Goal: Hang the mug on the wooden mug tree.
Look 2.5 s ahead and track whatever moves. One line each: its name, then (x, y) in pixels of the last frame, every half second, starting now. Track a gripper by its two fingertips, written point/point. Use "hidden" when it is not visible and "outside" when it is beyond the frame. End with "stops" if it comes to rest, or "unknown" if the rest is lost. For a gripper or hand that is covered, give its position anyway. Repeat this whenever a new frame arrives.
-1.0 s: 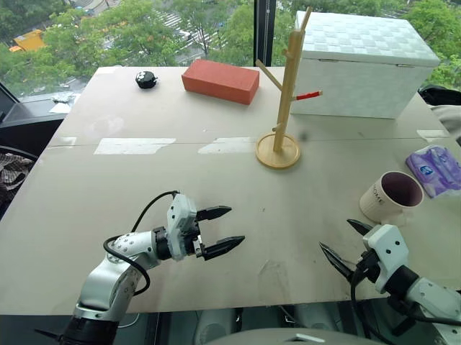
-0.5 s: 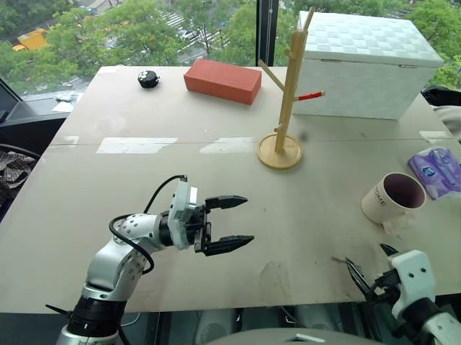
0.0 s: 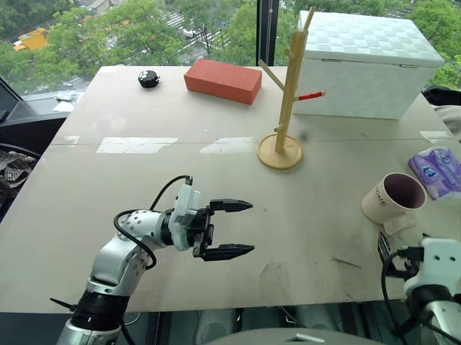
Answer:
pale pink mug: (393, 201) (394, 198) (384, 201) (349, 126) (310, 107) (295, 123)
left gripper: (253, 206)/(255, 247) (251, 206)/(255, 247) (251, 201)/(259, 241) (234, 191)/(249, 224) (208, 186)/(229, 216) (196, 173)/(221, 203)
right gripper: (380, 231)/(424, 234) (404, 218)/(425, 218) (403, 208)/(411, 206) (363, 130)/(365, 124) (315, 103)/(317, 94) (300, 112)/(301, 95)

